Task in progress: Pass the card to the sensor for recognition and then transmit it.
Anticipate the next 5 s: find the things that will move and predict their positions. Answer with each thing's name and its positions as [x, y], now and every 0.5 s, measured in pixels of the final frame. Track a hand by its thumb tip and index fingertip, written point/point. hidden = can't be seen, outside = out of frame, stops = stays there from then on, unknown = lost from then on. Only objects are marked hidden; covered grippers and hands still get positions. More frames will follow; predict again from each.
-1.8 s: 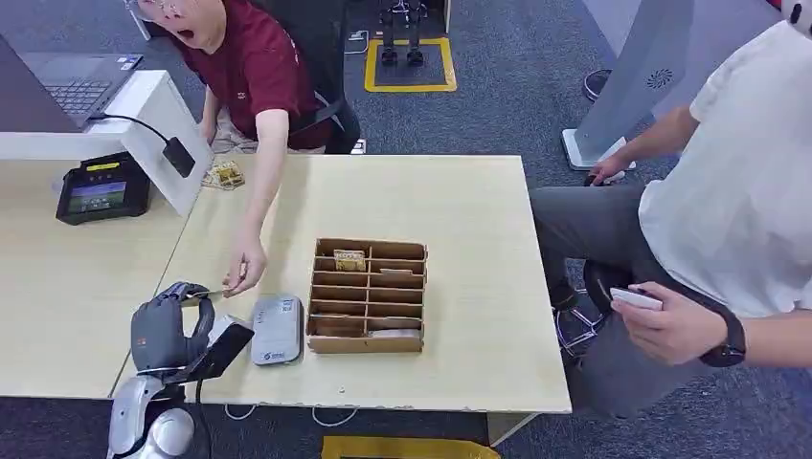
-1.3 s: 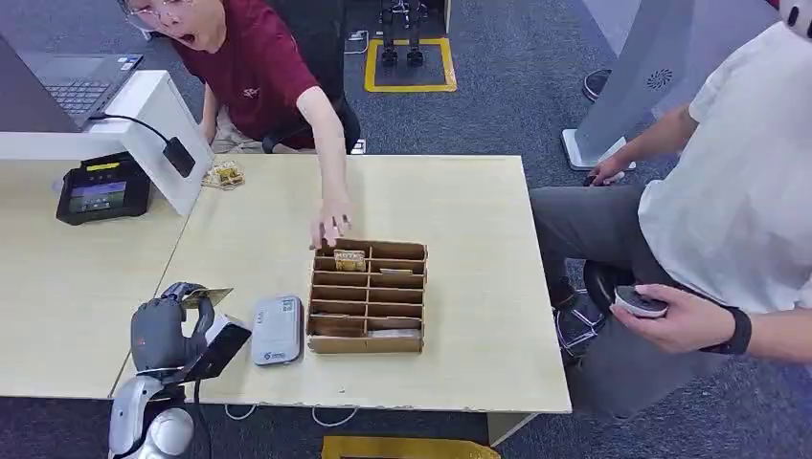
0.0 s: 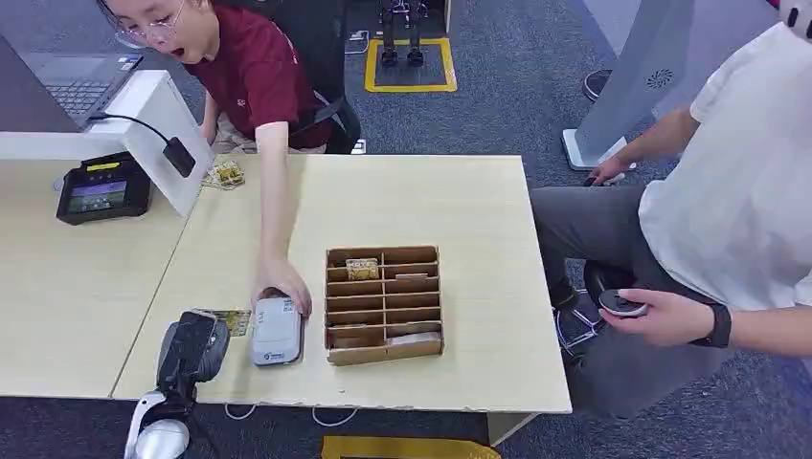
yellow printed card: [222, 322] [233, 338] [243, 341] [237, 332] [235, 320] [245, 328] [253, 340] [256, 344] [251, 340] [226, 314] [128, 195]
white handheld controller: [624, 306] [619, 300] [631, 292] [641, 280] [626, 289] [614, 307] [610, 314] [609, 316] [625, 250] [633, 195] [608, 188]
left robot hand: [217, 323]/[203, 316] [229, 339]/[216, 330] [240, 343]/[226, 334] [235, 335]/[220, 327] [233, 322]/[215, 315] [241, 329]/[226, 322] [249, 340]/[237, 331] [252, 342]/[239, 333] [247, 341]/[234, 332] [223, 317]/[213, 307] [128, 202]/[127, 186]
right hand of person in maroon shirt: [254, 306]/[302, 313] [251, 310]/[300, 312] [255, 313]/[295, 312] [251, 306]/[291, 311] [252, 301]/[293, 312] [253, 302]/[301, 314] [250, 306]/[302, 316] [249, 312]/[301, 320] [255, 292]/[301, 302] [257, 262]/[293, 274] [240, 189]/[250, 207]
right hand of person in white shirt: [619, 293]/[599, 311] [615, 288]/[594, 306] [630, 280]/[603, 297] [641, 267]/[612, 283] [623, 275]/[601, 293] [608, 293]/[594, 315] [603, 299]/[591, 324] [601, 299]/[589, 323] [632, 235]/[603, 247] [652, 180]/[611, 182] [624, 164]/[589, 166]

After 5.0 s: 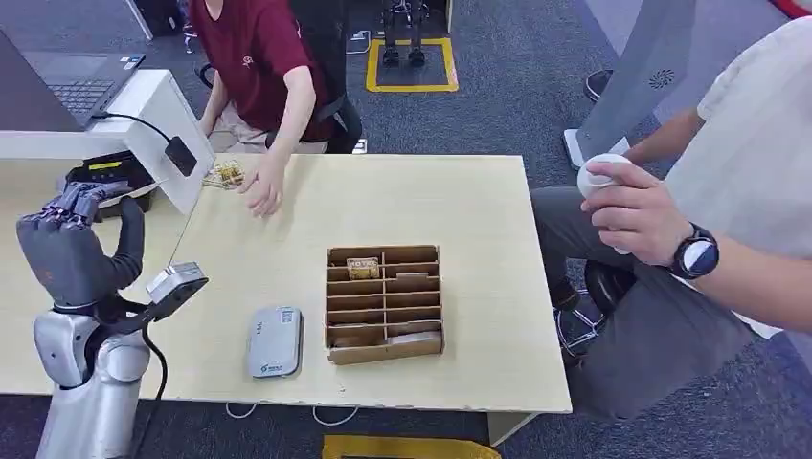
yellow printed card: [128, 195] [128, 190] [137, 180] [145, 169] [173, 155] [204, 150] [220, 173] [214, 181] [212, 185] [212, 184] [216, 174]
white handheld controller: [608, 188] [593, 186] [595, 187] [597, 188] [650, 198] [716, 207] [742, 200] [713, 195] [698, 189] [680, 188] [667, 189]
left robot hand: [128, 202]/[127, 186] [137, 193]/[140, 179] [138, 186]/[139, 172] [138, 180]/[138, 165] [164, 191]/[143, 149] [198, 217]/[154, 145] [236, 302]/[205, 220] [262, 378]/[268, 299] [282, 385]/[303, 314] [298, 377]/[324, 308] [327, 377]/[351, 306]
right hand of person in maroon shirt: [240, 189]/[250, 207] [179, 129]/[197, 150] [166, 146]/[167, 151] [153, 163]/[137, 152] [182, 155]/[162, 141] [214, 148]/[202, 141] [215, 163]/[221, 175] [210, 169]/[215, 184] [207, 175]/[214, 193] [204, 171]/[208, 189] [213, 165]/[214, 179]
right hand of person in white shirt: [624, 164]/[589, 166] [612, 164]/[571, 166] [614, 166]/[573, 168] [616, 168]/[574, 171] [670, 183]/[621, 185] [737, 197]/[681, 197] [764, 190]/[710, 191] [735, 181]/[688, 188] [719, 173]/[675, 181] [695, 171]/[657, 181] [683, 172]/[647, 183]

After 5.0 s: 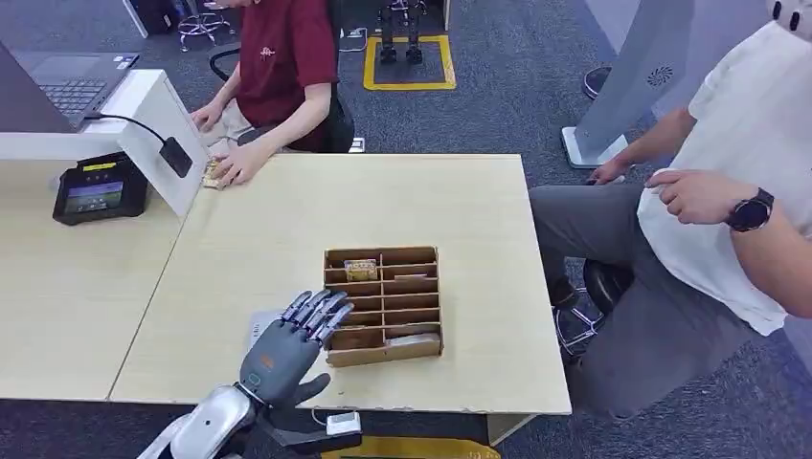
brown divided card organizer: [383, 304] [383, 304] [383, 304] [383, 304] [383, 304] [383, 304] [379, 311] [372, 323] [373, 330] [373, 338] [372, 338]
brown printed card: [354, 335] [354, 335] [354, 335] [354, 335] [354, 335] [354, 335] [344, 340] [329, 349] [325, 349] [235, 309] [87, 220]
white handheld controller: [667, 189] [659, 193] [653, 199] [652, 203] [652, 204] [654, 206] [656, 207] [659, 204] [665, 199] hidden hidden
left robot hand: [327, 377]/[351, 306] [333, 386]/[359, 315] [337, 389]/[361, 317] [336, 389]/[357, 318] [331, 388]/[350, 316] [329, 389]/[346, 316] [326, 376]/[336, 328] [323, 356]/[325, 341] [317, 353]/[317, 337] [208, 305]/[220, 292] [50, 214]/[72, 206]
right hand of person in maroon shirt: [213, 165]/[214, 179] [211, 164]/[216, 176] [211, 163]/[216, 174] [214, 158]/[215, 175] [214, 158]/[218, 177] [214, 158]/[215, 175] [212, 161]/[210, 177] [205, 158]/[203, 175] [216, 170]/[220, 184] [254, 187]/[262, 198] [254, 175]/[258, 188]
right hand of person in white shirt: [683, 172]/[647, 183] [673, 179]/[637, 190] [668, 186]/[631, 197] [667, 191]/[630, 202] [667, 191]/[633, 204] [670, 194]/[636, 206] [672, 196]/[638, 208] [677, 193]/[642, 204] [684, 188]/[648, 198] outside outside

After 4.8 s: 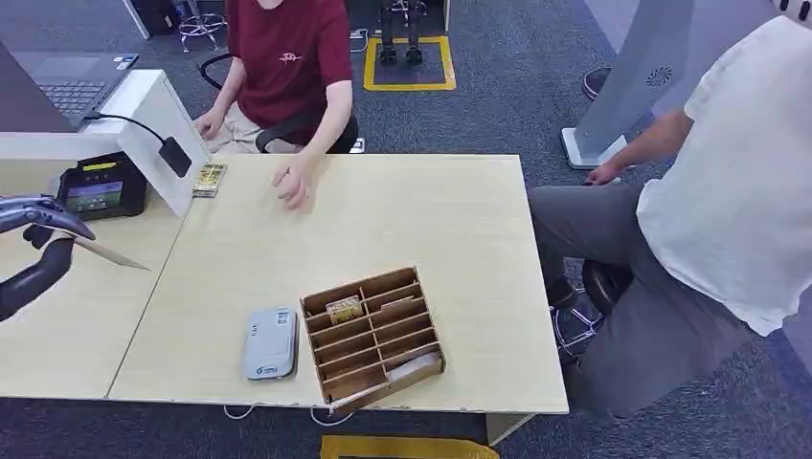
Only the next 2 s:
brown printed card: [108, 252] [56, 172] [74, 129] [105, 124] [116, 130]
white handheld controller: hidden [648, 174] [648, 179] [667, 208] [716, 275]
left robot hand: [63, 241]/[93, 236] [29, 174]/[41, 162] [59, 136]/[54, 119] [92, 132]/[80, 113] [107, 154]/[88, 111]
right hand of person in maroon shirt: [274, 183]/[280, 195] [224, 164]/[225, 176] [156, 132]/[148, 150] [128, 121]/[118, 140] [138, 132]/[130, 147]
right hand of person in white shirt: outside [675, 156]/[629, 180] [677, 161]/[628, 185] [695, 189]/[640, 210] [728, 250]/[692, 281]

